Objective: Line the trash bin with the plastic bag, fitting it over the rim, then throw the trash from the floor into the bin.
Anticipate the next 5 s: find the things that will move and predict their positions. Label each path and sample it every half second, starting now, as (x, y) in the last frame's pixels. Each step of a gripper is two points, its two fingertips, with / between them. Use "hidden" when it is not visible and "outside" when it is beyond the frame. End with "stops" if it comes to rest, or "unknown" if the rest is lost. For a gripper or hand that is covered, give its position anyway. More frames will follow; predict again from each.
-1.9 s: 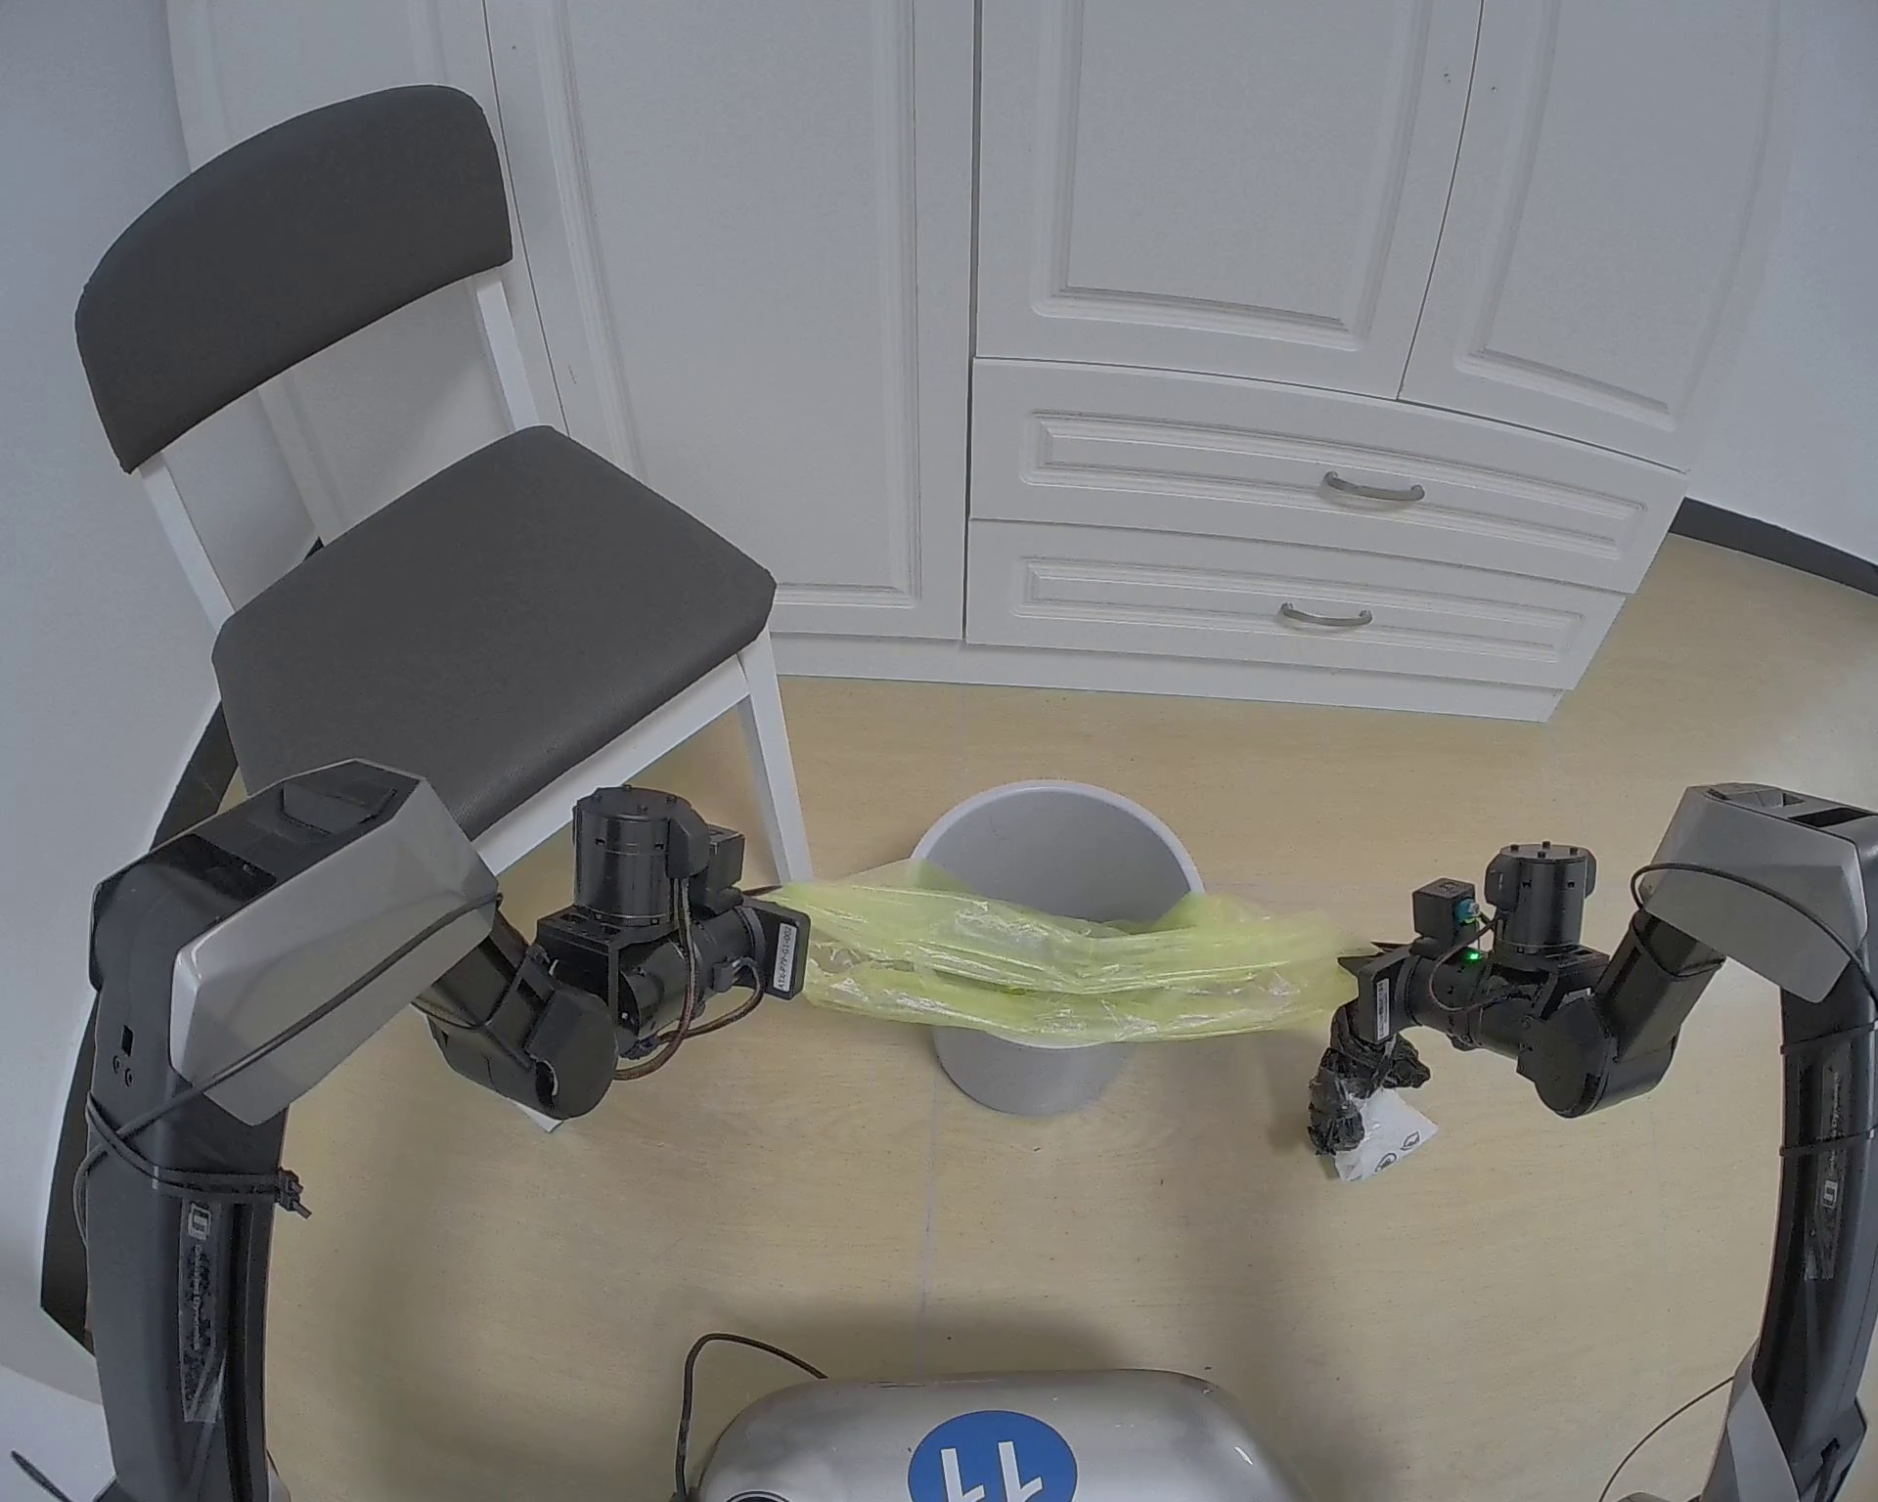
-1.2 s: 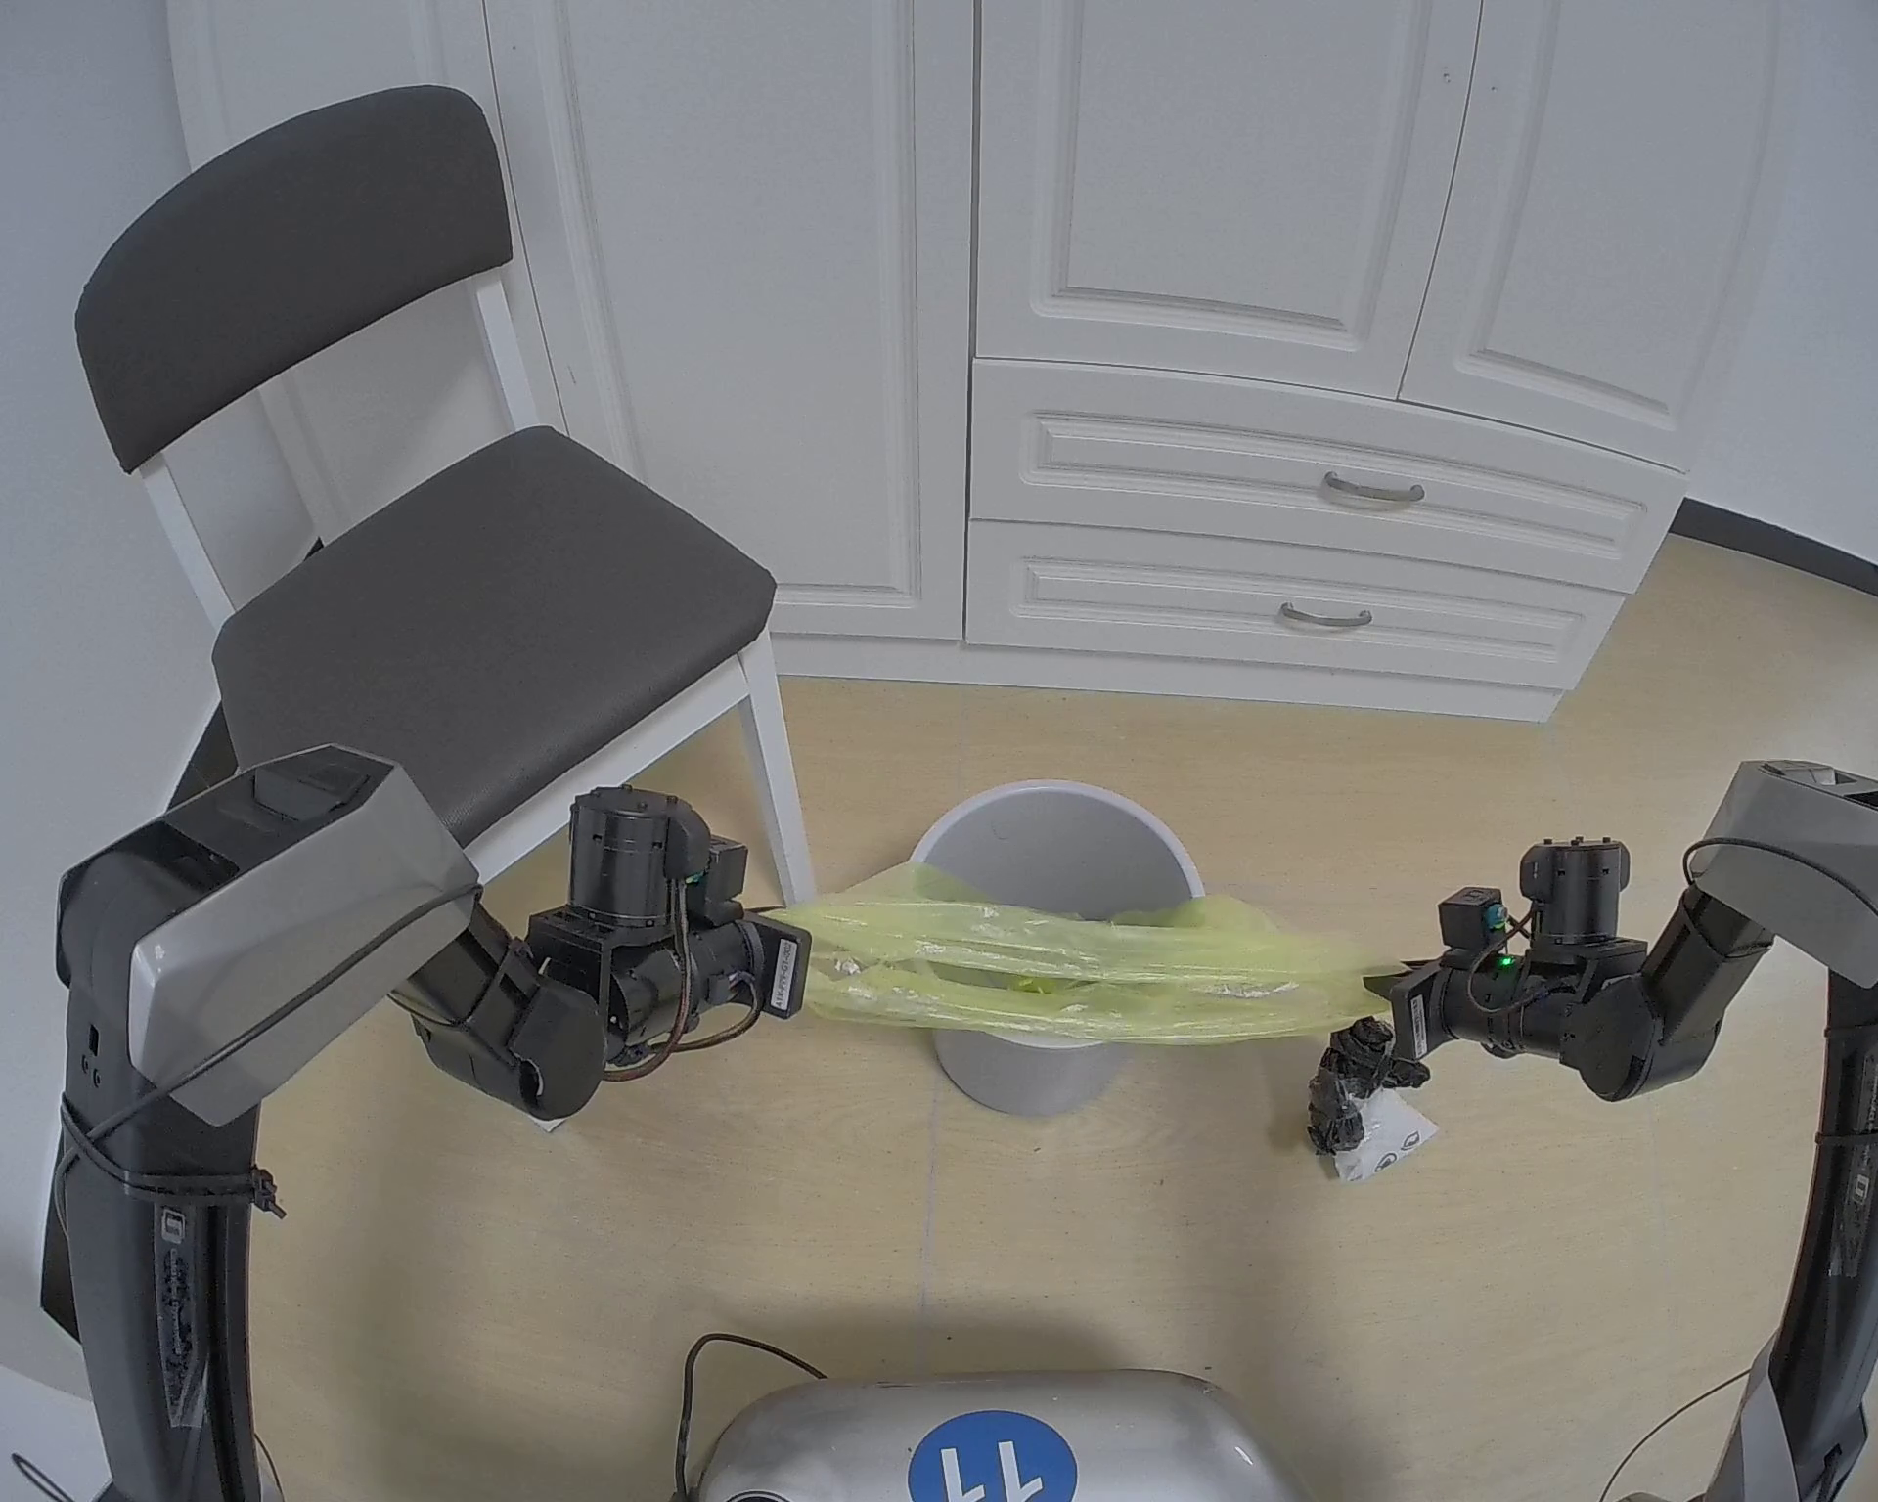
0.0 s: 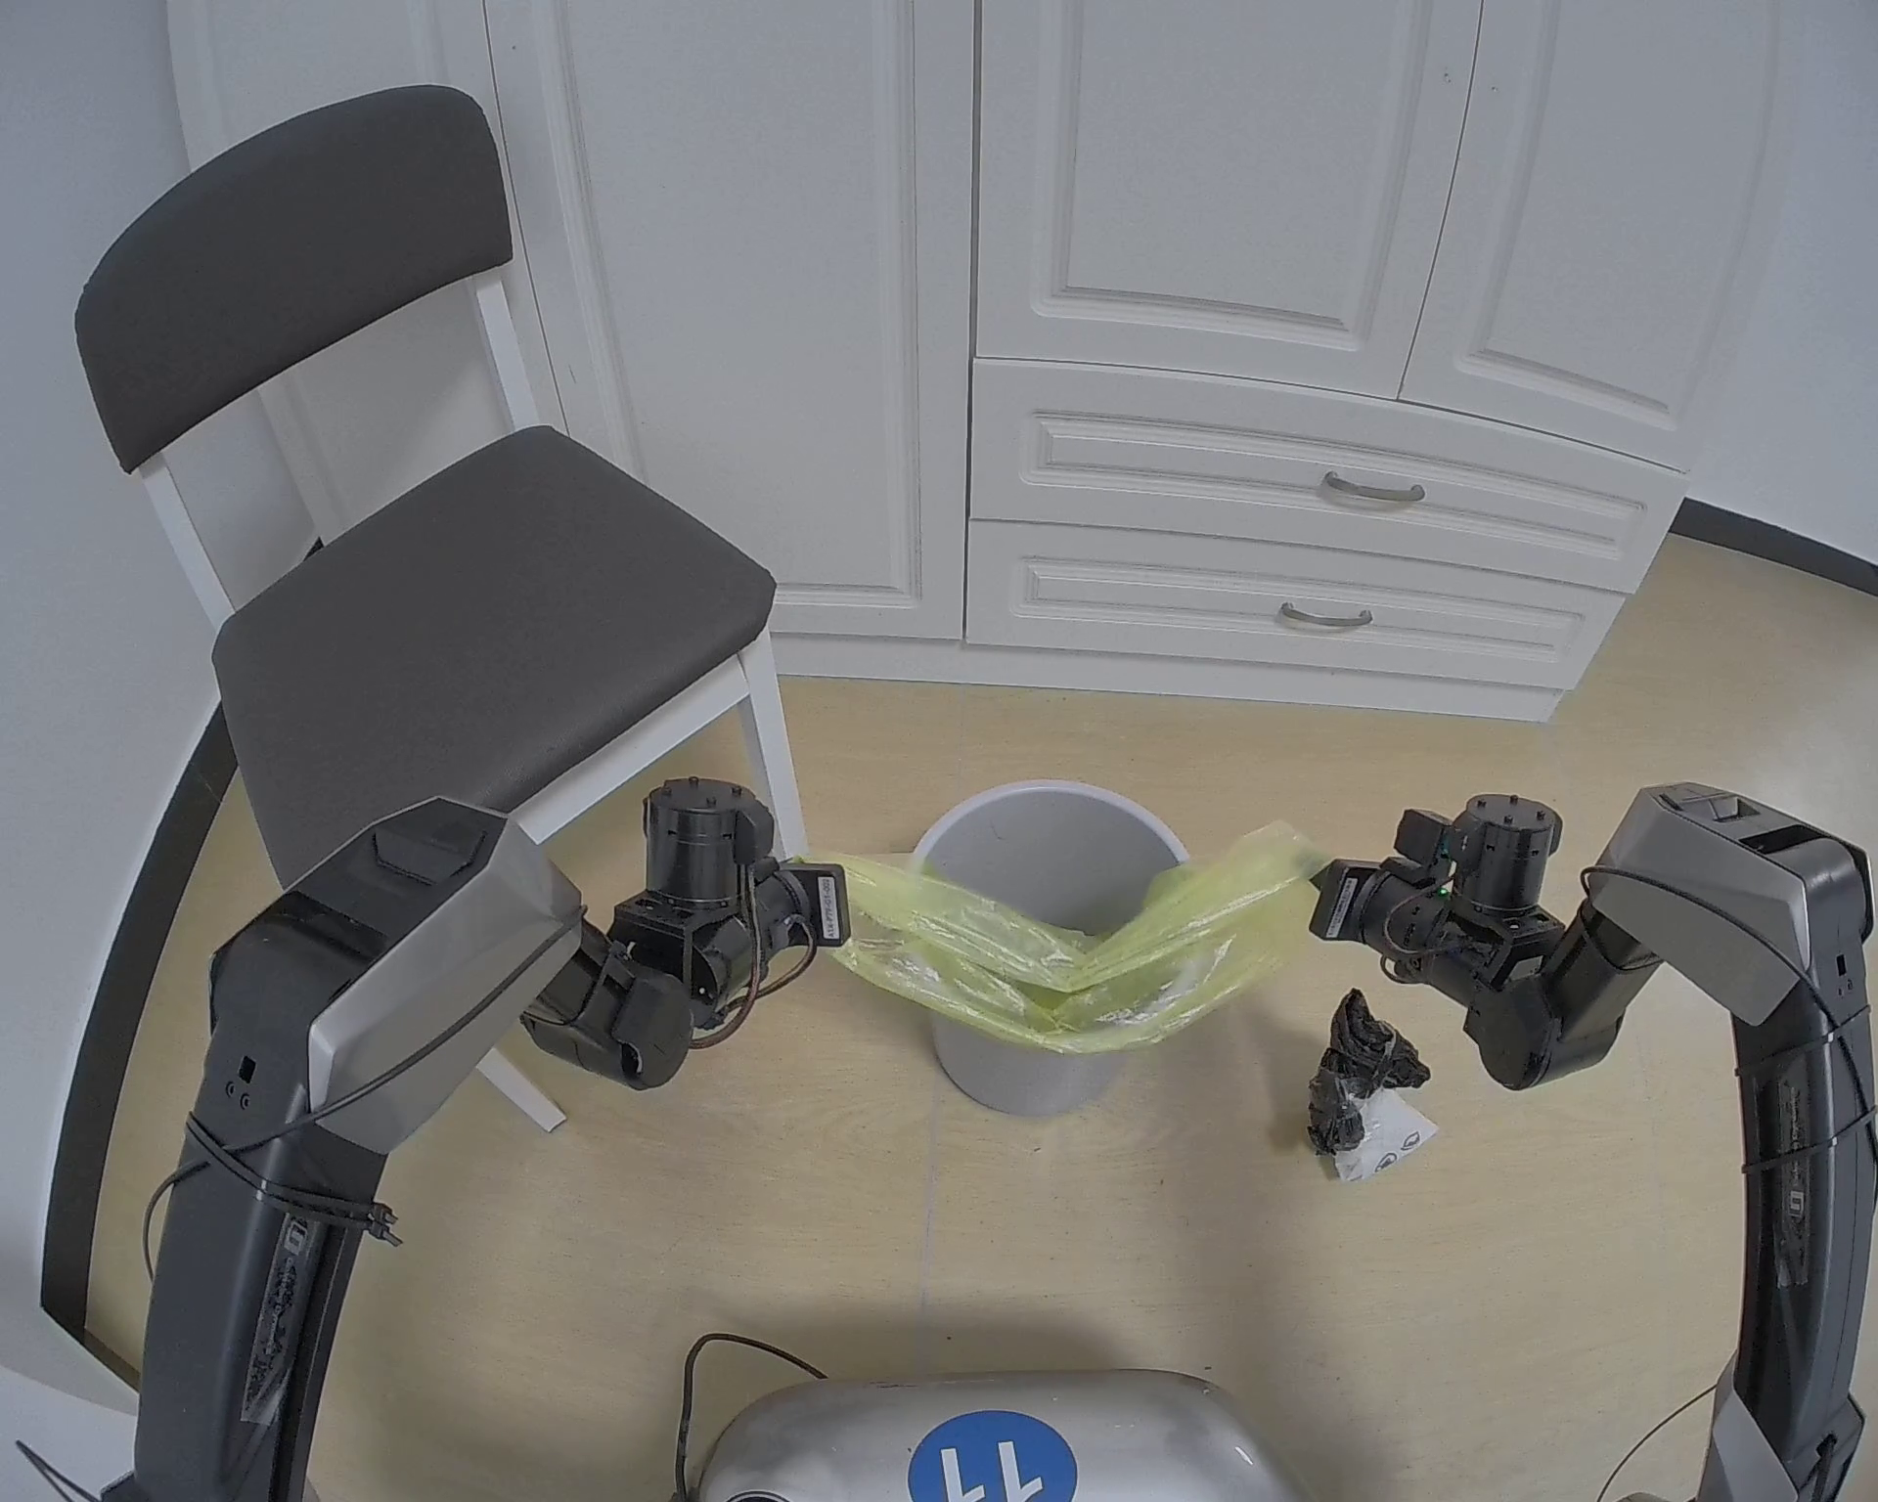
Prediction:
robot's left gripper: (807, 861)/(814, 861) (803, 898)/(810, 898) (792, 936)/(798, 936) (807, 876)/(814, 876) (812, 870)/(818, 870) (810, 860)/(817, 859) (803, 863)/(818, 863) (747, 894)/(865, 905) (733, 892)/(852, 916) (732, 883)/(851, 908) (725, 874)/(844, 898)
robot's right gripper: (1300, 860)/(1305, 860) (1298, 901)/(1302, 901) (1287, 957)/(1292, 957) (1270, 959)/(1275, 958) (1256, 1002)/(1332, 980) (1324, 978)/(1388, 948) (1176, 889)/(1291, 862) (1064, 1007)/(1184, 919) (1034, 1000)/(1130, 888) (1049, 1018)/(1136, 914) (1046, 1011)/(1135, 908)

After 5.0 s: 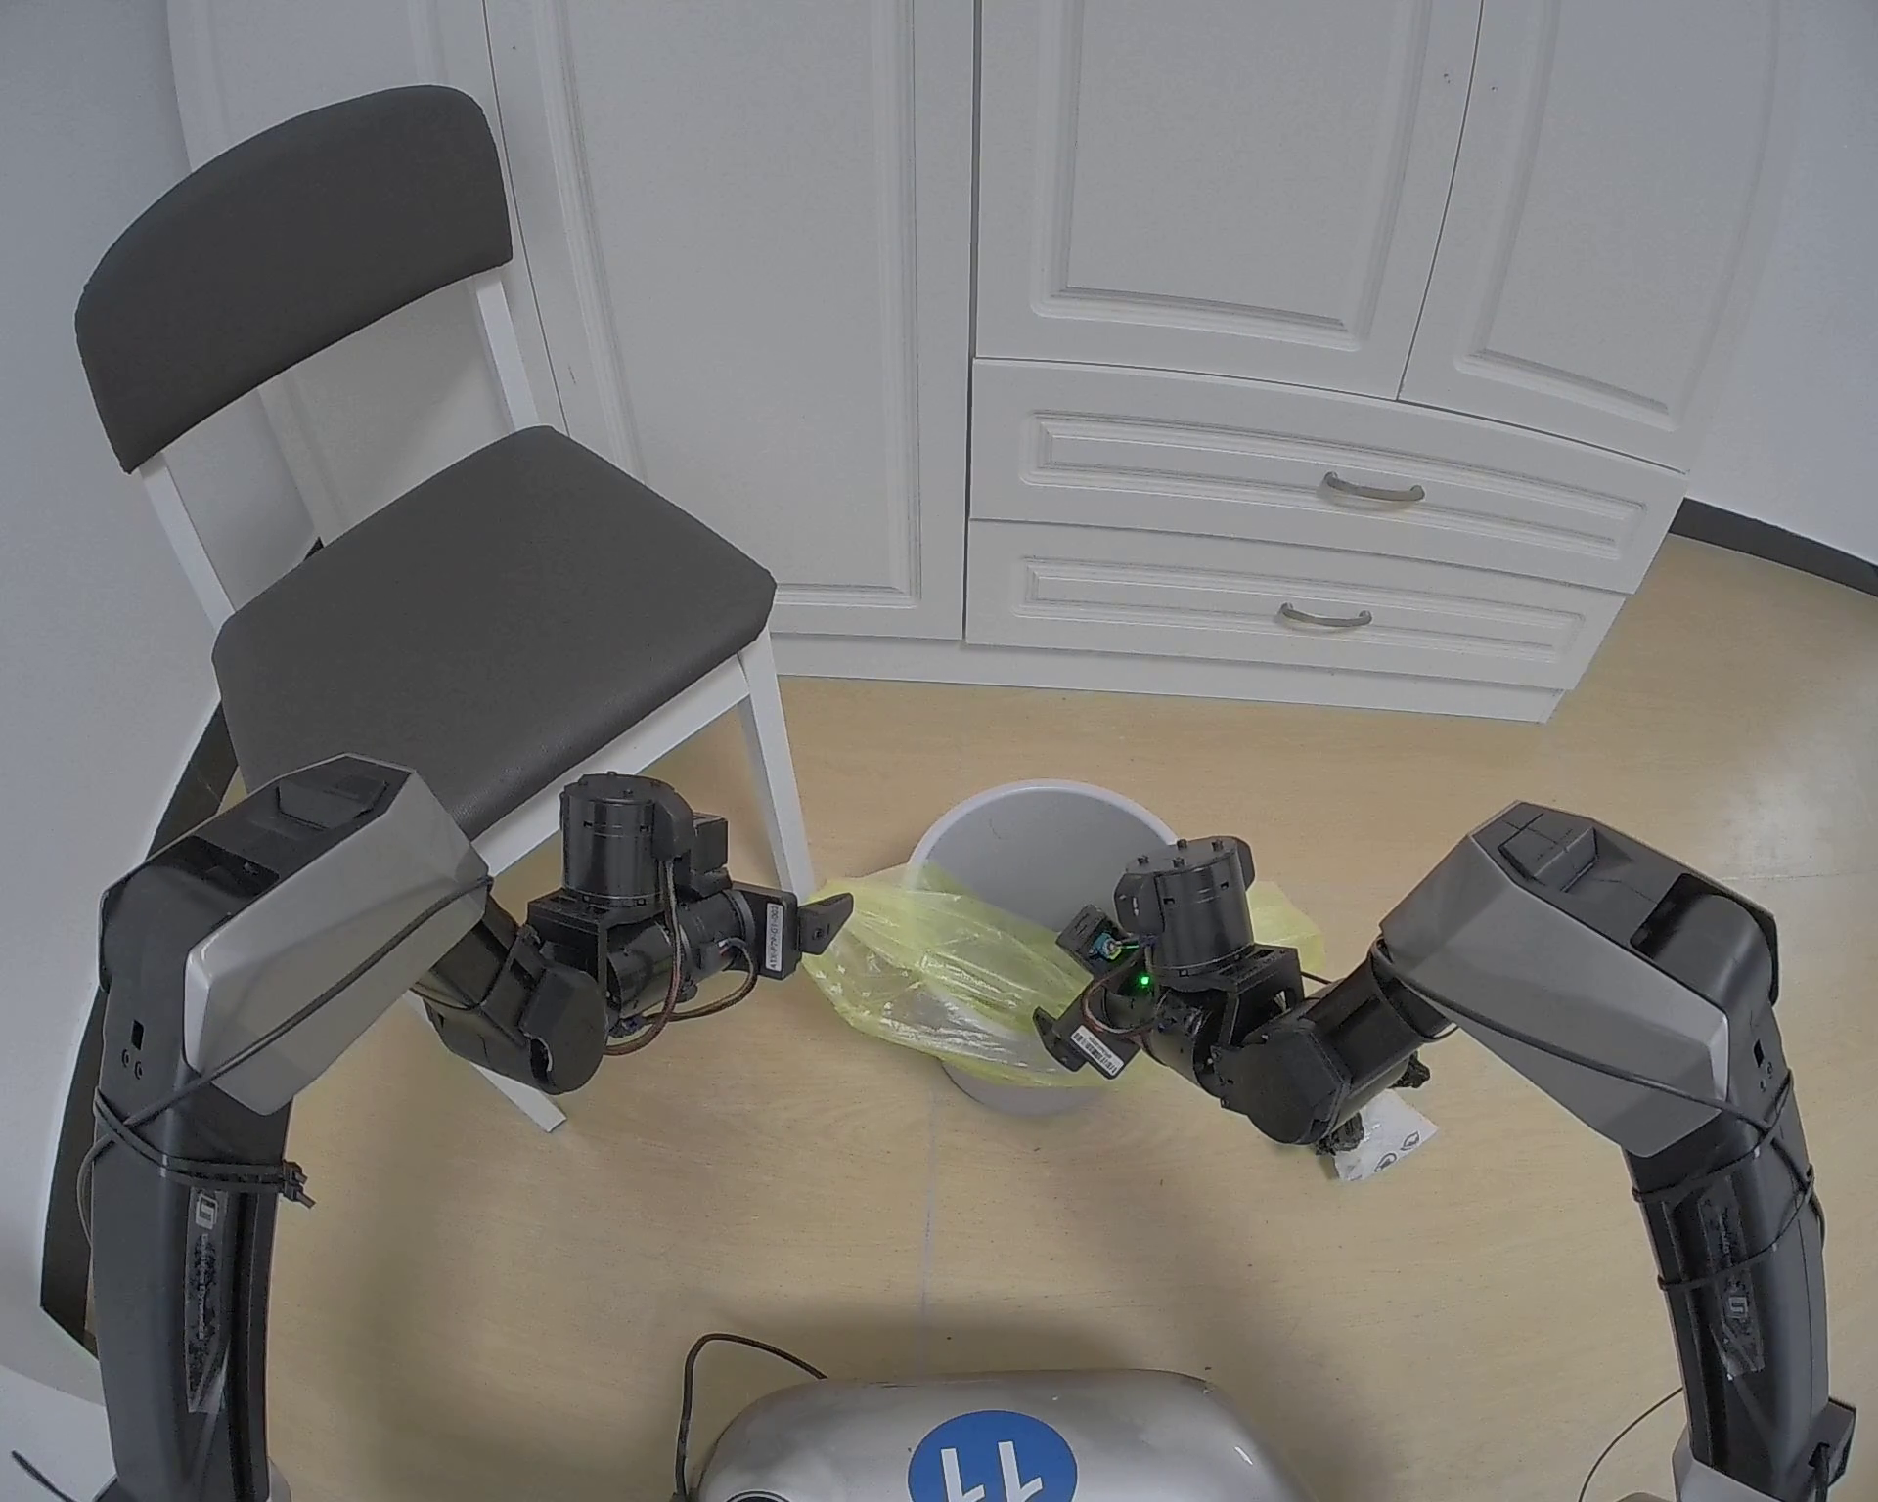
yellow plastic bag: (1051, 977) (1053, 977) (1059, 983) (1054, 983) (1051, 982) (1052, 980) (1053, 977) (1048, 948) (1056, 912) (1054, 925) (1052, 933)
robot's left gripper: (725, 874)/(844, 898) (725, 872)/(844, 896) (725, 869)/(844, 893) (725, 869)/(844, 893) (727, 868)/(846, 892) (729, 867)/(848, 891) (728, 865)/(847, 889) (725, 844)/(847, 868) (736, 820)/(861, 846) (749, 824)/(874, 852) (766, 855)/(891, 883)
robot's right gripper: (1046, 1011)/(1135, 908) (1045, 1021)/(1133, 919) (1076, 992)/(1165, 897) (1075, 962)/(1167, 867) (1071, 969)/(1163, 876) (1048, 1006)/(1136, 910) (1078, 964)/(1109, 932) (1090, 826)/(1096, 822) (1098, 759)/(1104, 758) (1018, 763)/(1144, 733) (1045, 891)/(1177, 867)

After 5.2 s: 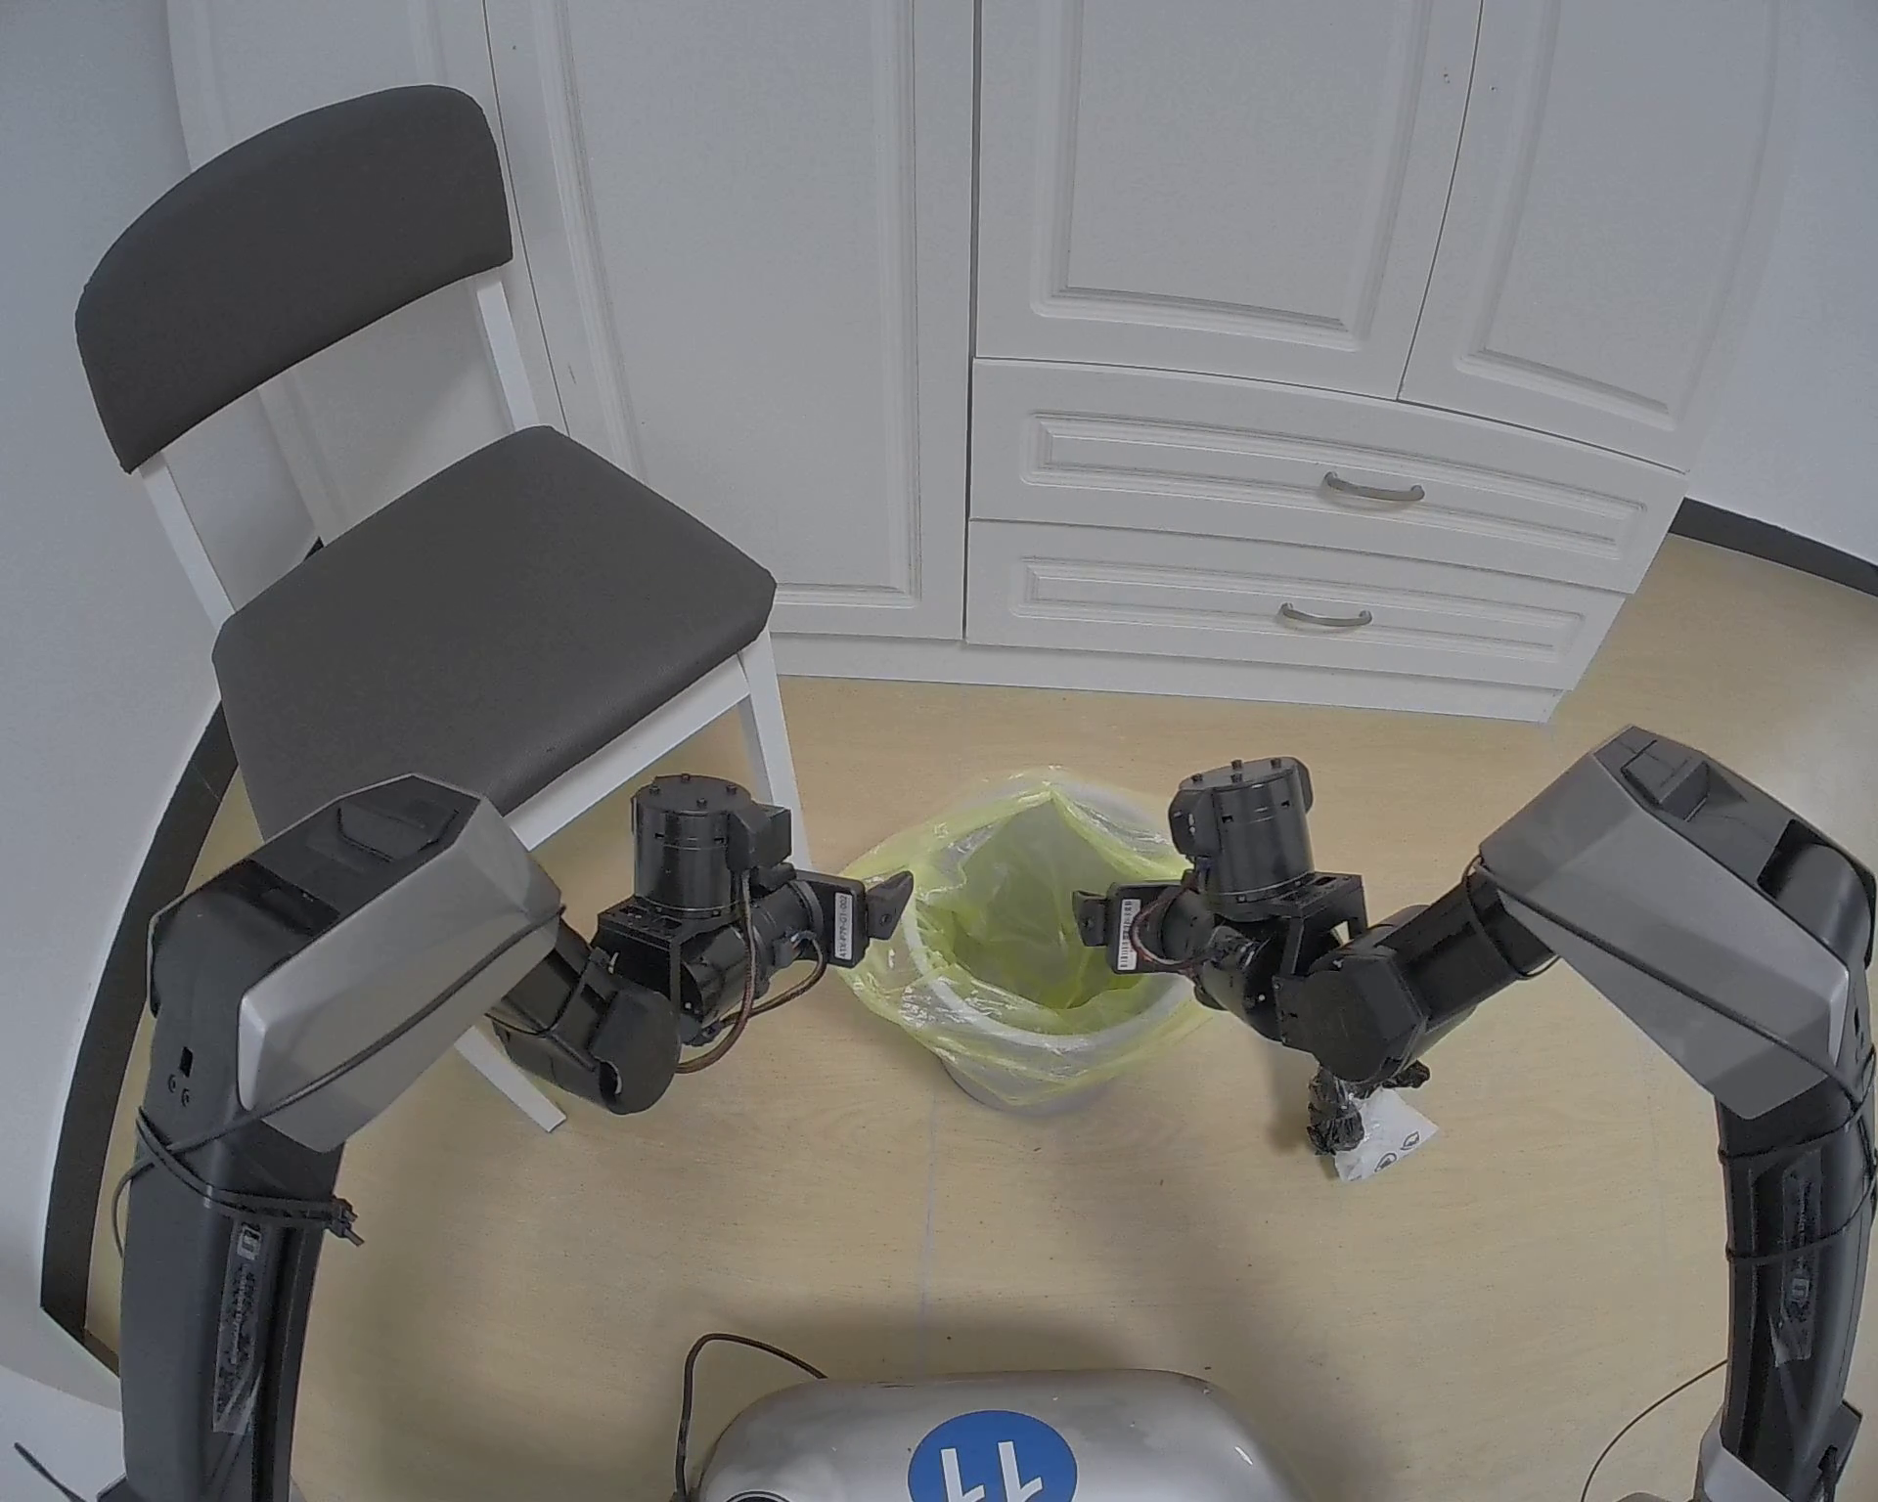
gray trash bin: (1051, 945) (1051, 945) (1051, 945) (1051, 945) (1051, 945) (1051, 945) (1051, 945) (1051, 945) (1051, 945) (1025, 963) (1018, 968)
robot's left gripper: (777, 857)/(903, 877) (816, 888)/(941, 888) (802, 854)/(924, 841) (793, 818)/(910, 793) (787, 794)/(905, 765) (820, 901)/(941, 902) (788, 829)/(908, 814) (778, 848)/(892, 830) (768, 819)/(883, 797) (764, 793)/(886, 772) (785, 829)/(909, 822)
robot's right gripper: (1089, 896)/(1222, 892) (1185, 901)/(1306, 906) (1178, 878)/(1293, 896) (1190, 812)/(1296, 845) (1190, 759)/(1287, 808) (1184, 773)/(1279, 824) (1180, 779)/(1275, 828) (1197, 779)/(1288, 829) (1191, 807)/(1282, 854) (1181, 870)/(1277, 909) (1177, 821)/(1271, 867)

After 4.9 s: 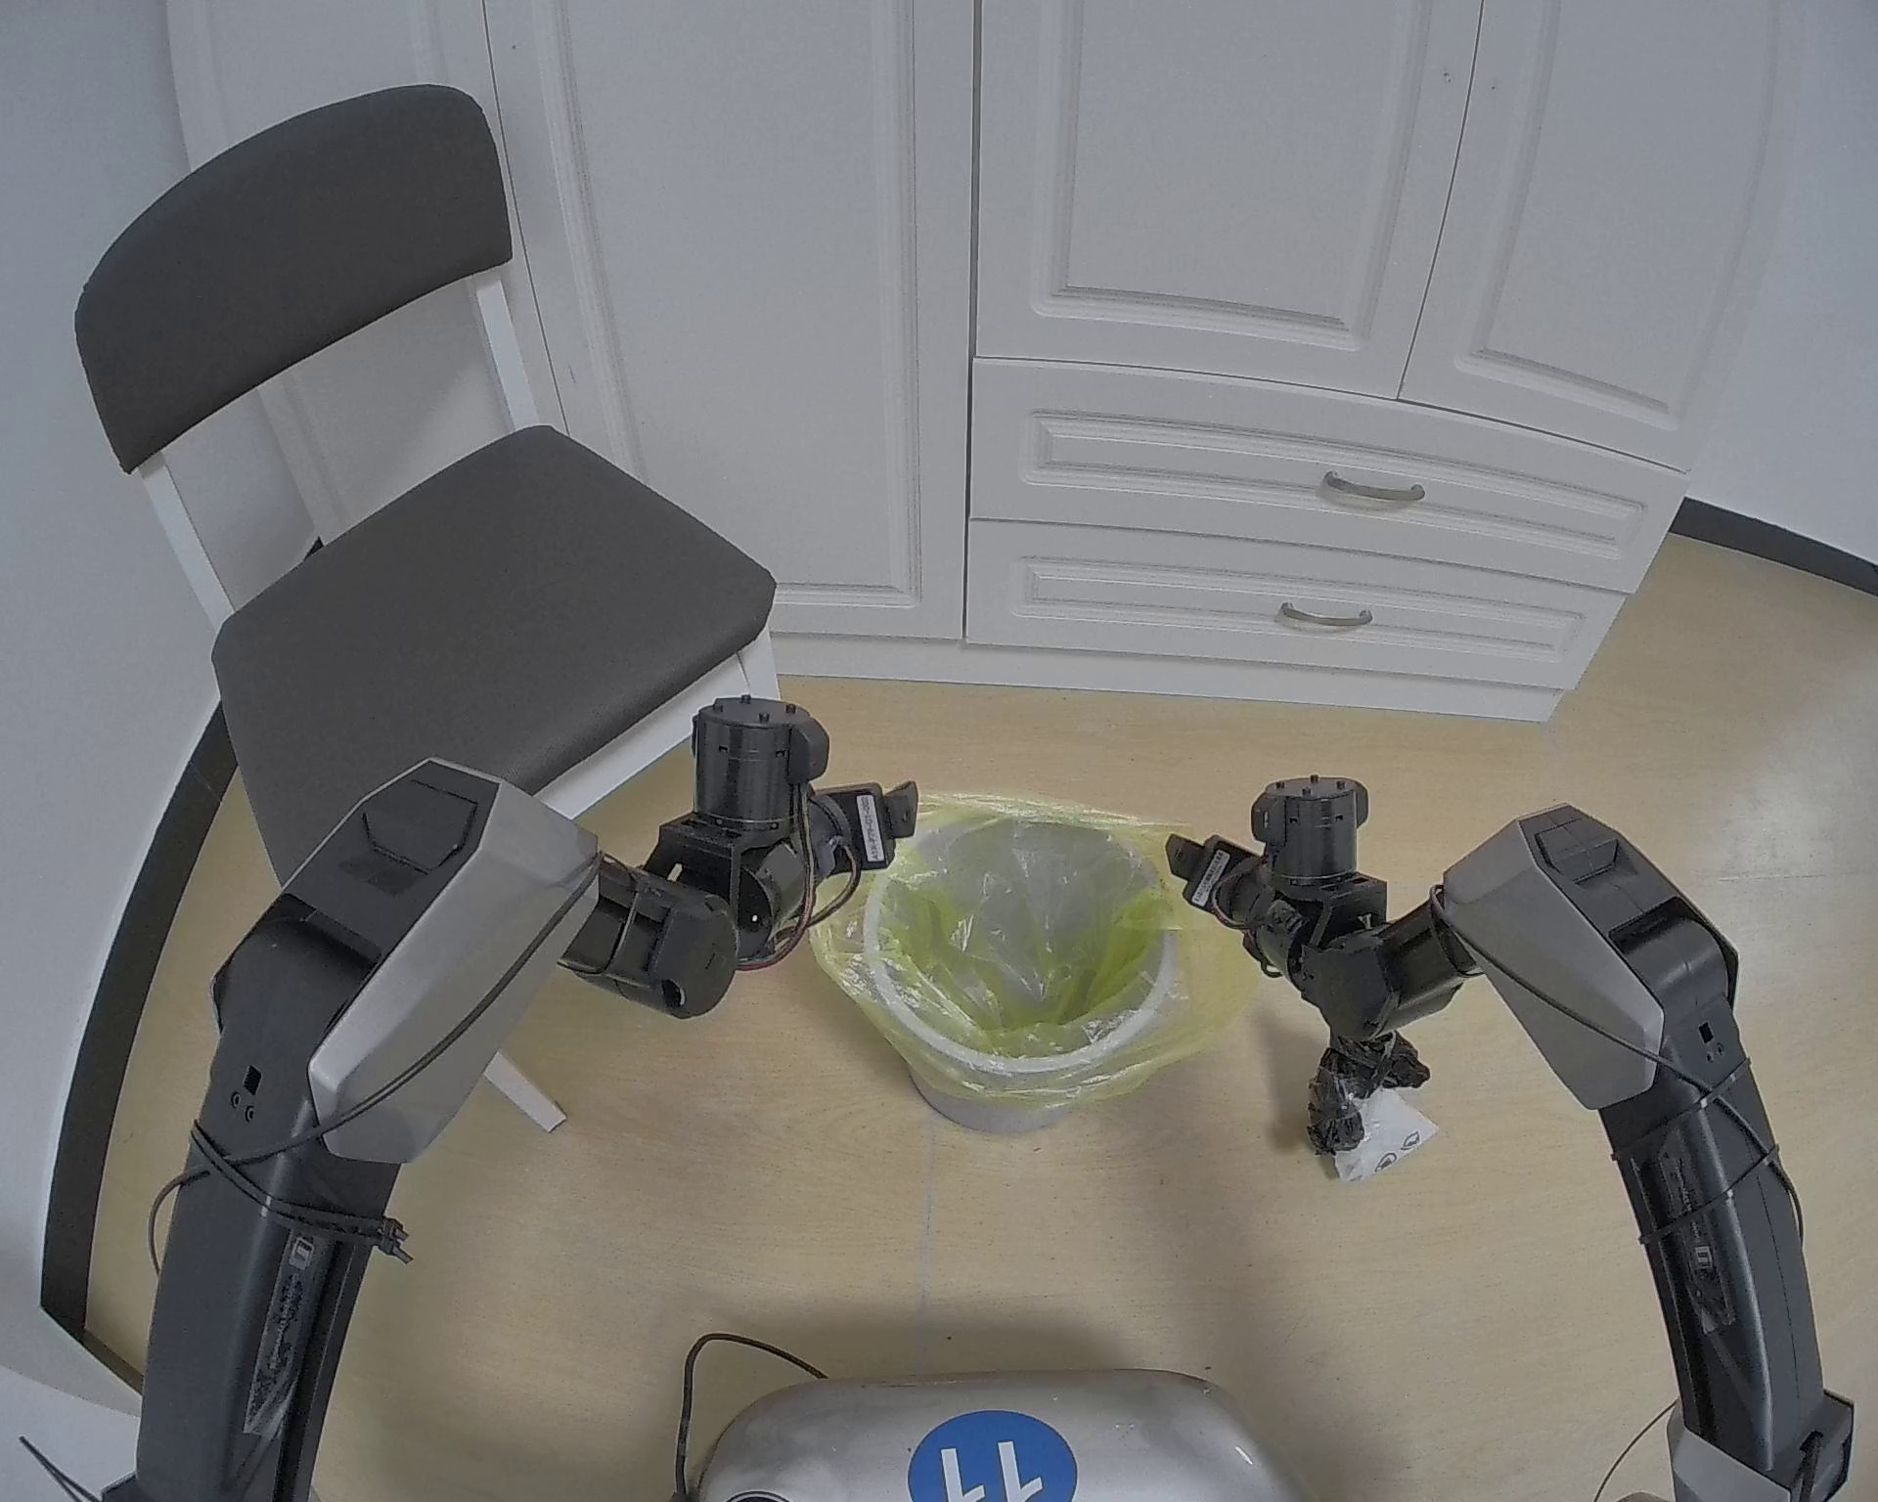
yellow plastic bag: (1024, 950) (1020, 936) (1016, 941) (1016, 950) (1005, 964) (995, 977) (992, 968) (991, 981) (989, 1000) stops
gray trash bin: (1018, 968) (1018, 968) (1018, 968) (1015, 970) (999, 982) (983, 994) stops
robot's left gripper: (782, 805)/(906, 790) (766, 853)/(886, 852) (744, 857)/(858, 839) (752, 835)/(861, 811) (746, 841)/(855, 817) (743, 829)/(852, 804) (744, 830)/(850, 806) (743, 845)/(846, 825) (722, 899)/(824, 883) (718, 929)/(822, 931) (725, 918)/(829, 921)
robot's right gripper: (1178, 843)/(1274, 886) (1170, 778)/(1256, 834) (1162, 803)/(1244, 859) (1161, 816)/(1239, 872) (1146, 846)/(1228, 900) (1136, 888)/(1223, 930) (1139, 845)/(1224, 888) (1130, 877)/(1215, 917) (1128, 894)/(1215, 931) (1124, 900)/(1213, 937) (1134, 907)/(1224, 945)

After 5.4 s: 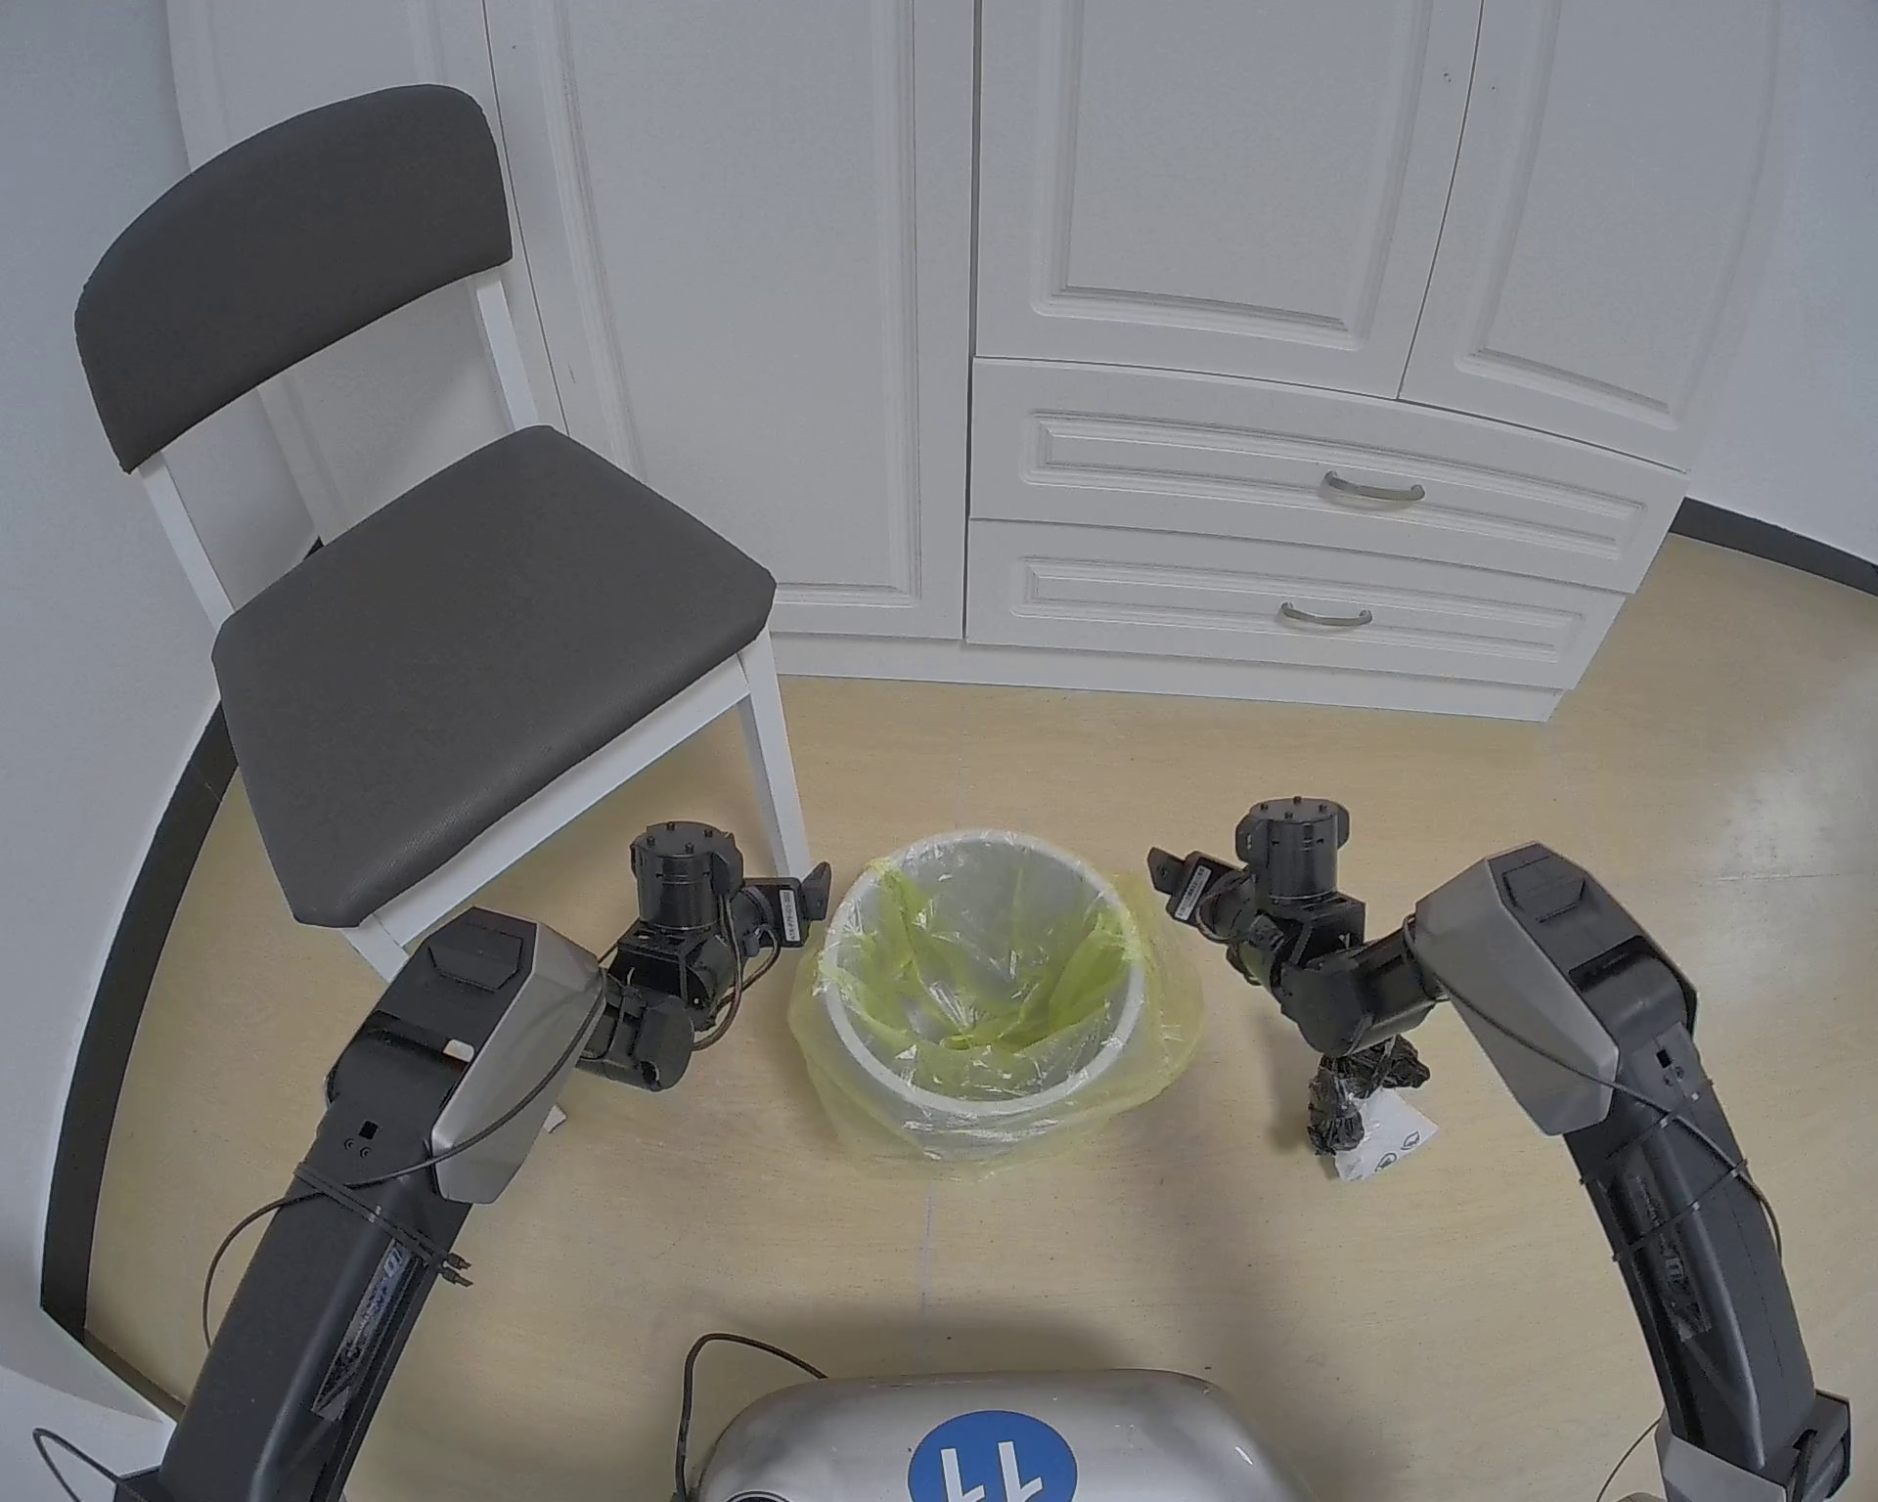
robot's left gripper: (715, 867)/(822, 866) (716, 853)/(826, 861) (719, 827)/(831, 838) (718, 809)/(832, 819) (718, 795)/(832, 806) (729, 813)/(843, 826) (731, 872)/(835, 905) (692, 915)/(784, 958) (701, 960)/(790, 998) (733, 969)/(818, 1016) (747, 940)/(838, 970)
robot's right gripper: (1160, 856)/(1255, 893) (1194, 905)/(1298, 915) (1152, 1080)/(1258, 1062) (1108, 991)/(1215, 999) (1124, 948)/(1222, 968) (1132, 962)/(1227, 987) (1166, 917)/(1264, 949) (1175, 842)/(1278, 880) (1168, 821)/(1273, 860) (1160, 821)/(1267, 859) (1100, 874)/(1214, 904)

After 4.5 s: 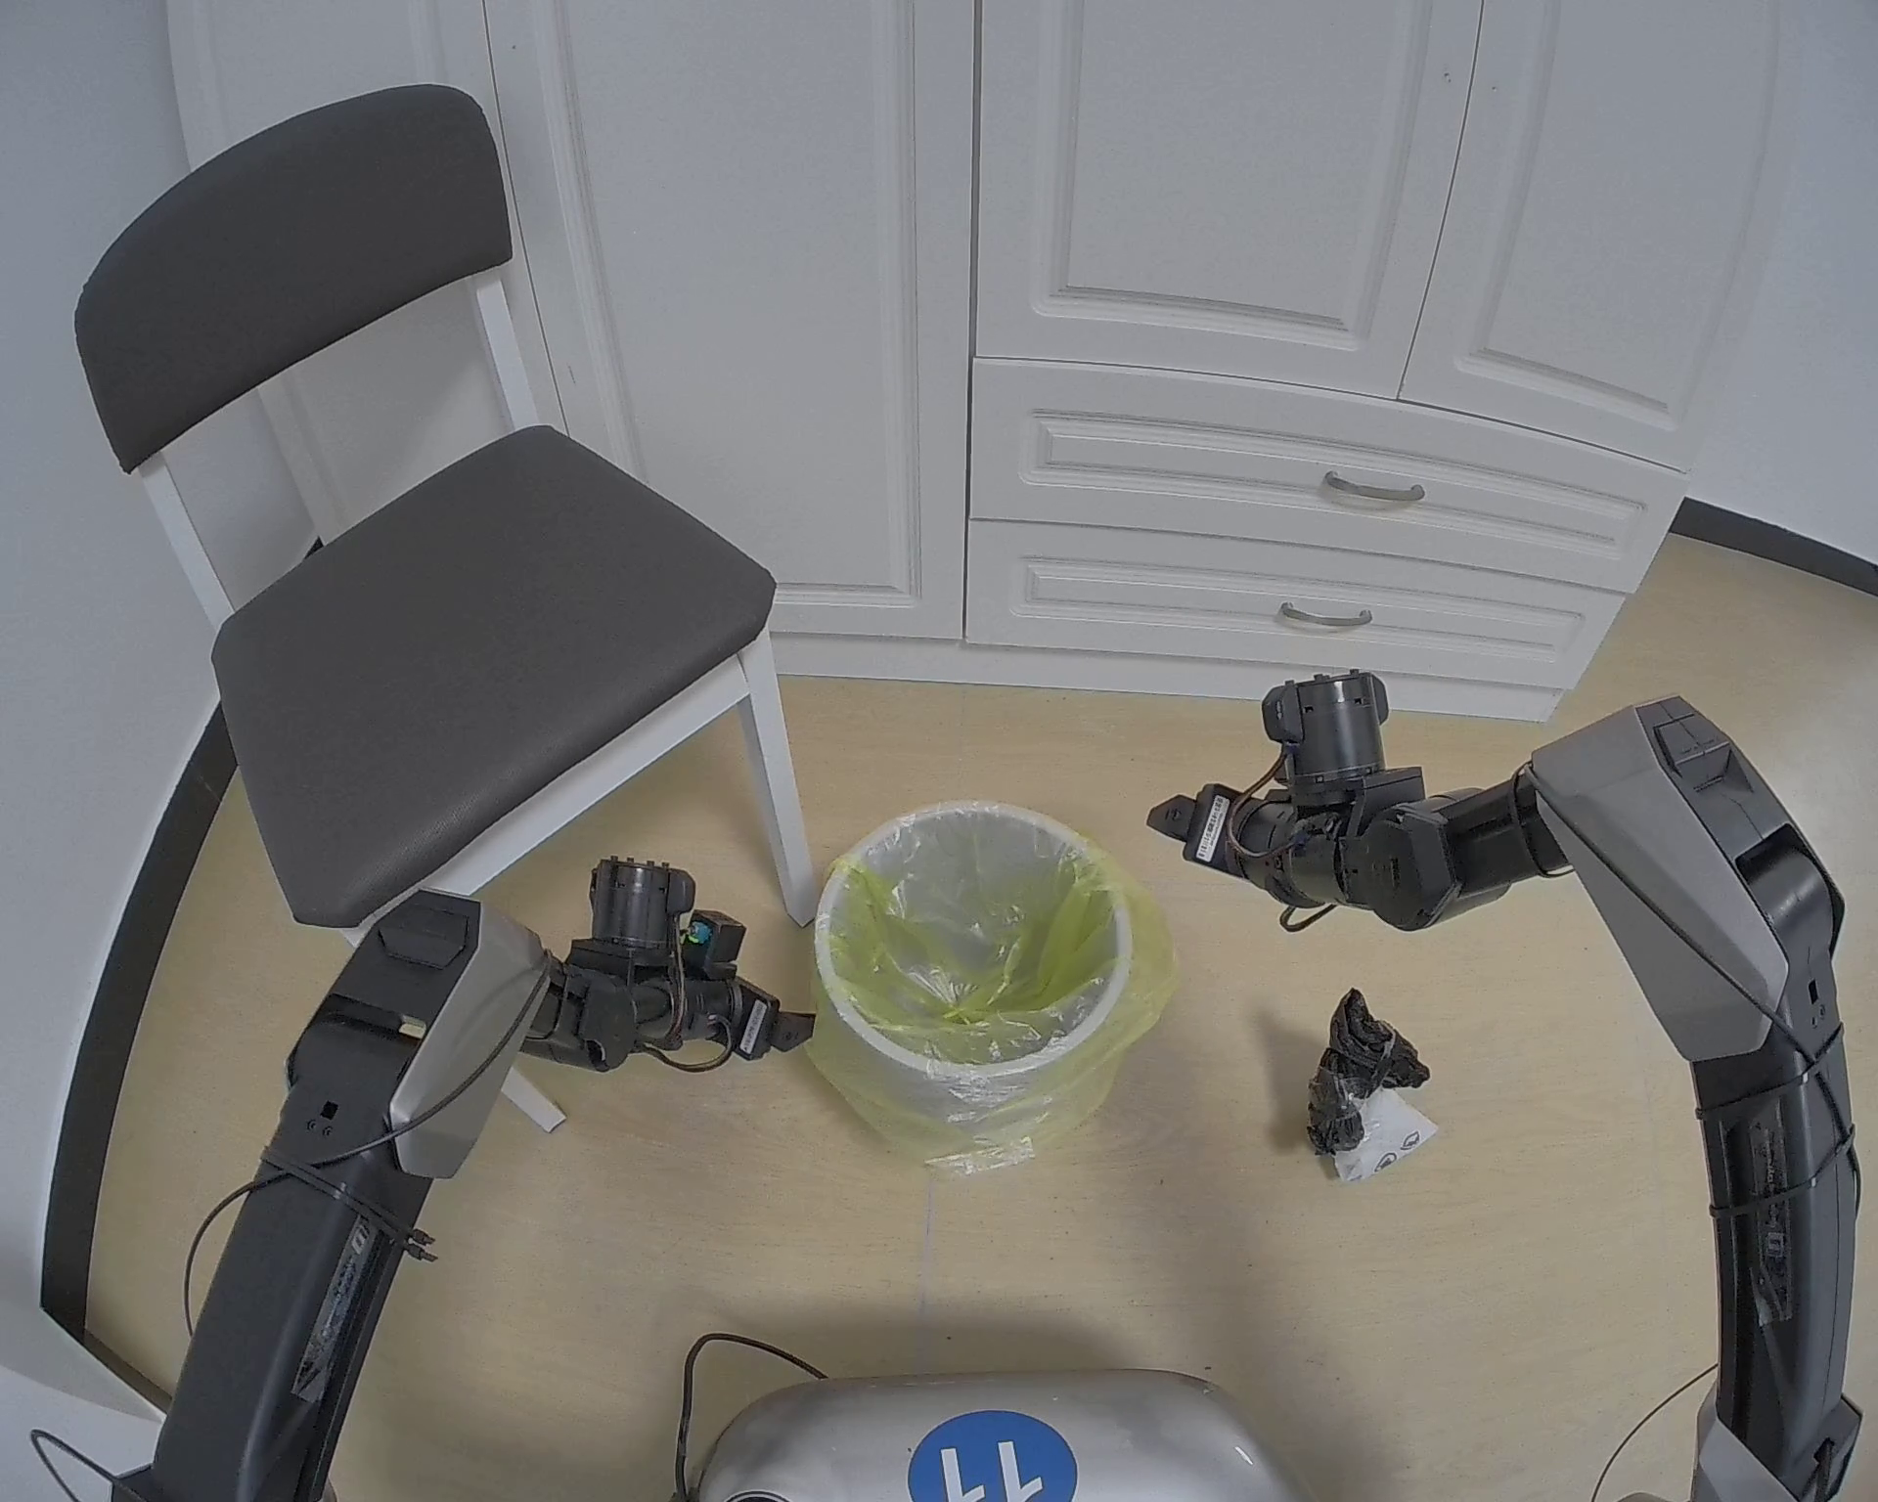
robot's left gripper: (733, 969)/(818, 1016) (747, 940)/(838, 970) (730, 964)/(823, 992) (688, 953)/(784, 988) (684, 941)/(778, 975) stops
robot's right gripper: (1160, 821)/(1267, 859) (1100, 874)/(1214, 904) (1067, 929)/(1196, 921) (1044, 980)/(1176, 946) (1016, 990)/(1144, 966) (1051, 1052)/(1180, 1016) (1037, 1033)/(1169, 997) (1049, 1063)/(1180, 1017) (1071, 1076)/(1200, 1032) (1088, 1082)/(1215, 1042) (1069, 988)/(1204, 957)

